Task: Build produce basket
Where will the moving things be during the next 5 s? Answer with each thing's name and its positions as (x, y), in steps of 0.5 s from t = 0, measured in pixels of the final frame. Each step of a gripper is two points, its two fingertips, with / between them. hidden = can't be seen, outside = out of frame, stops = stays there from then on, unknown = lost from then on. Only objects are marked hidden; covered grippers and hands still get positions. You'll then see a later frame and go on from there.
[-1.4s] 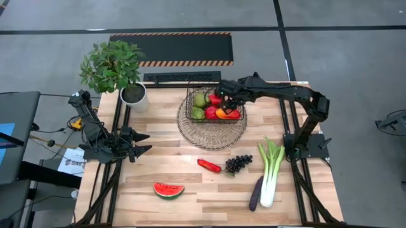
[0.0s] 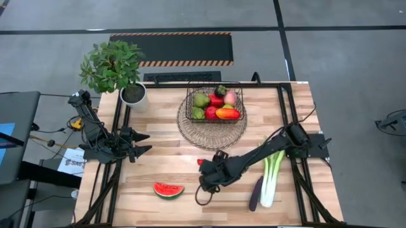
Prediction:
red chili pepper: (209, 166) (210, 165) (210, 164) (205, 164) (187, 166) (191, 125) hidden hidden hidden hidden (198, 104)
robot's right gripper: (206, 177)/(212, 162) (209, 170)/(215, 157) (210, 170)/(214, 161) (208, 169)/(210, 164) (187, 173)/(189, 167) (186, 132)/(189, 126) (205, 91)/(211, 88) (199, 93)/(205, 91) (194, 99)/(201, 97) (195, 98)/(203, 94) (187, 124)/(193, 116)

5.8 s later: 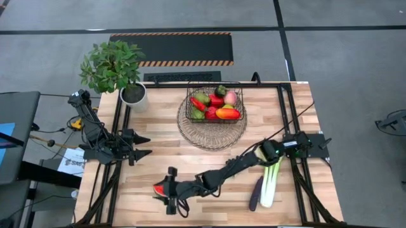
watermelon slice: (168, 191) (168, 191) (166, 189) (164, 189) (159, 189) (151, 193) (172, 195) (173, 195) (168, 168) (177, 139) (185, 113)
robot's right gripper: (153, 195)/(154, 183) (159, 199)/(161, 188) (161, 197)/(162, 187) (160, 194)/(161, 189) (153, 194)/(154, 188) (146, 199)/(147, 191) (182, 205)/(181, 193) (186, 205)/(184, 193) (157, 178)/(161, 170) (165, 147)/(169, 142) (177, 106)/(183, 103)

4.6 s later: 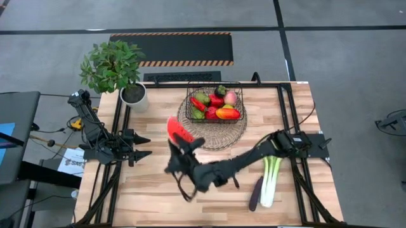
watermelon slice: (180, 133) (187, 108) (191, 92) hidden hidden hidden (196, 106) stops
robot's right gripper: (169, 139)/(173, 134) (180, 99)/(186, 97) (181, 97)/(187, 95) (189, 96)/(194, 95) (191, 95)/(196, 95) (189, 99)/(198, 97) (216, 102)/(227, 97) (239, 147)/(250, 143) (247, 178)/(257, 176) (247, 196)/(257, 194) (248, 196)/(259, 194)

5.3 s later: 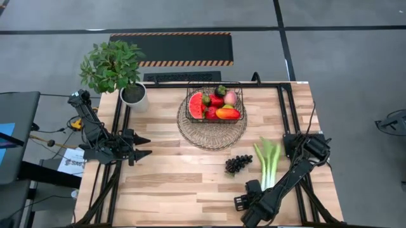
purple eggplant: hidden hidden hidden (214, 118) (215, 105) (215, 97) (214, 100) (214, 103) (213, 105) stops
robot's right gripper: (247, 200)/(257, 198) (249, 199)/(253, 199) (236, 192)/(239, 190) (214, 143)/(218, 141) (210, 97)/(213, 96) (210, 94)/(214, 93) (210, 98)/(213, 97) (208, 98)/(214, 97) (209, 98)/(216, 96) (236, 112)/(244, 109) (256, 155)/(267, 153)

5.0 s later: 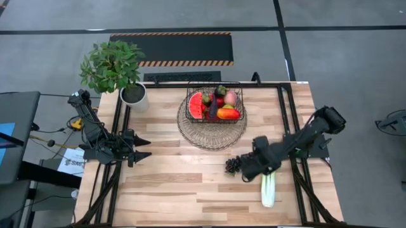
bunch of dark grapes: (238, 164) (238, 164) (238, 164) (238, 164) (237, 164) (233, 161) (220, 152) (209, 116) (208, 87) (206, 88) (204, 90)
robot's right gripper: (256, 155)/(267, 153) (236, 168)/(245, 162) (232, 168)/(234, 157) (238, 171)/(239, 160) (239, 169)/(240, 158) (236, 166)/(237, 162) (222, 158)/(222, 158) (208, 115)/(208, 114) (210, 85)/(210, 85) (204, 86)/(204, 86) (203, 88)/(204, 84)

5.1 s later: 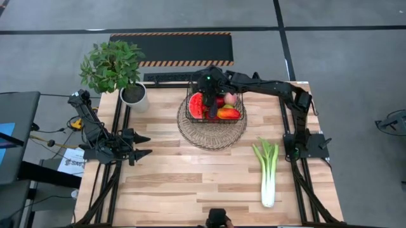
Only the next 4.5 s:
green and white leek bunch: (268, 172) (268, 172) (268, 172) (268, 172) (268, 172) (268, 172) (268, 172) (268, 172) (266, 174) (257, 170)
robot's right gripper: (203, 89)/(204, 84) (201, 88)/(204, 81) (223, 98)/(229, 93) (226, 136)/(234, 130) (240, 177)/(250, 172) (257, 189)/(269, 186) (269, 181)/(282, 180) (262, 181)/(273, 181) (264, 183)/(267, 183) (261, 181)/(261, 181)

